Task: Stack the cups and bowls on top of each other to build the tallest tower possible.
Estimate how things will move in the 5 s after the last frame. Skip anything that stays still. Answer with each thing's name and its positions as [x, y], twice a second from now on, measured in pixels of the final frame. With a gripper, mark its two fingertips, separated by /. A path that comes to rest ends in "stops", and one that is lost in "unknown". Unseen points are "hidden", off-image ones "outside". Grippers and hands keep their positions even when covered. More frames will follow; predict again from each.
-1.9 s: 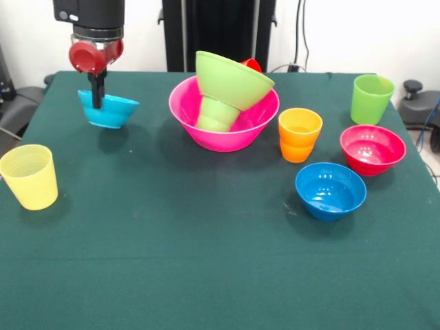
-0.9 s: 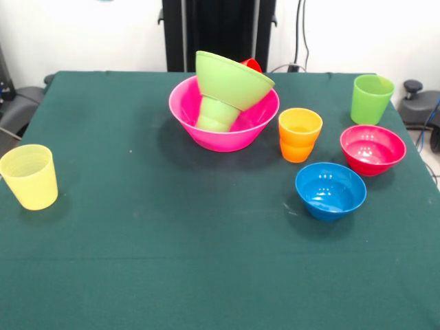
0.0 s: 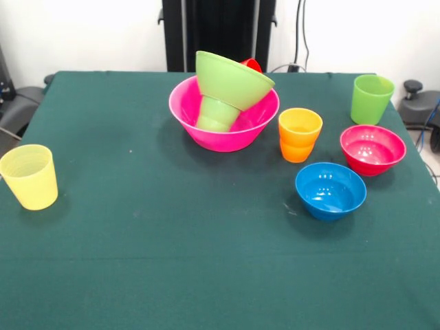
light blue bowl: hidden hidden hidden [175, 13] [177, 22] [178, 27] [185, 25] [190, 20] [203, 45] [215, 70] [220, 84]
robot gripper: outside outside outside [150, 10]/[157, 8] [153, 21]/[161, 18] [152, 25]/[162, 22] [157, 19]/[166, 16] [163, 12]/[172, 9] [173, 37]/[184, 33] [182, 63]/[194, 59] [187, 80]/[199, 76]

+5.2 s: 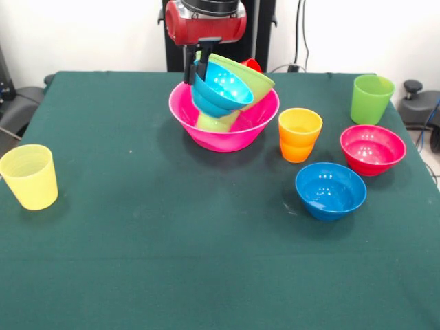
light blue bowl: [221, 89] [218, 89] [210, 89] [178, 172] [167, 185] [168, 172] stops
robot gripper: [188, 85]/[201, 81] [185, 85]/[197, 82] [176, 84]/[188, 81] [157, 80]/[192, 78] [149, 68]/[185, 67] [146, 60]/[182, 58] [138, 63]/[174, 57] [115, 88]/[149, 80] [112, 122]/[142, 112] [124, 146]/[155, 137] [113, 155]/[148, 148]

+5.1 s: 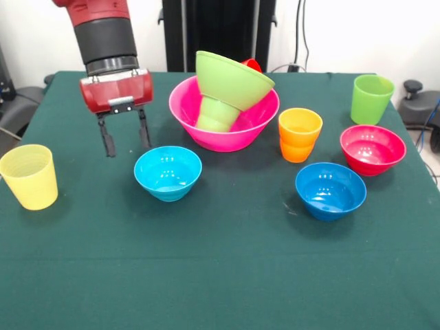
robot gripper: [111, 156]/[147, 148] [109, 157]/[146, 151] [110, 164]/[147, 159] [123, 171]/[160, 166] [155, 181]/[188, 174] [159, 182]/[191, 175] [154, 182]/[185, 177] [146, 180]/[177, 177] [126, 171]/[158, 168] [84, 156]/[119, 154] [52, 143]/[88, 142]

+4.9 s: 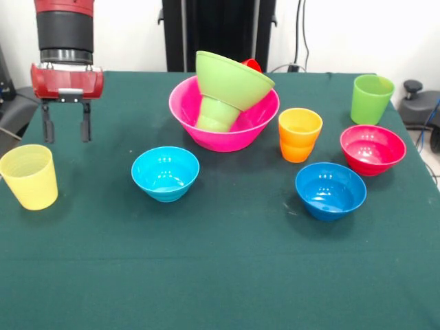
robot gripper: [49, 142]/[86, 142] [63, 148]/[97, 145] [78, 153]/[111, 150] [86, 153]/[117, 150] [89, 153]/[118, 149] [85, 150]/[117, 146] [86, 147]/[121, 142] [102, 153]/[137, 146] [114, 157]/[149, 153] [104, 162]/[140, 159] [97, 169]/[133, 168]

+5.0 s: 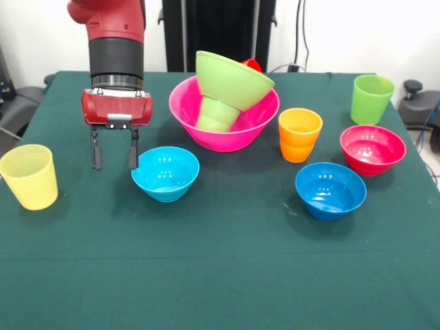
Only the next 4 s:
light blue bowl: [165, 174] [165, 174] [165, 174] [165, 174] [165, 173] [165, 173] [164, 171] [157, 152] [137, 144]
robot gripper: [97, 169]/[133, 168] [95, 173]/[131, 173] [109, 175]/[143, 172] [120, 165]/[152, 158] [121, 163]/[154, 155] [121, 164]/[155, 157] [125, 164]/[157, 157] [122, 165]/[153, 157] [104, 161]/[135, 154]

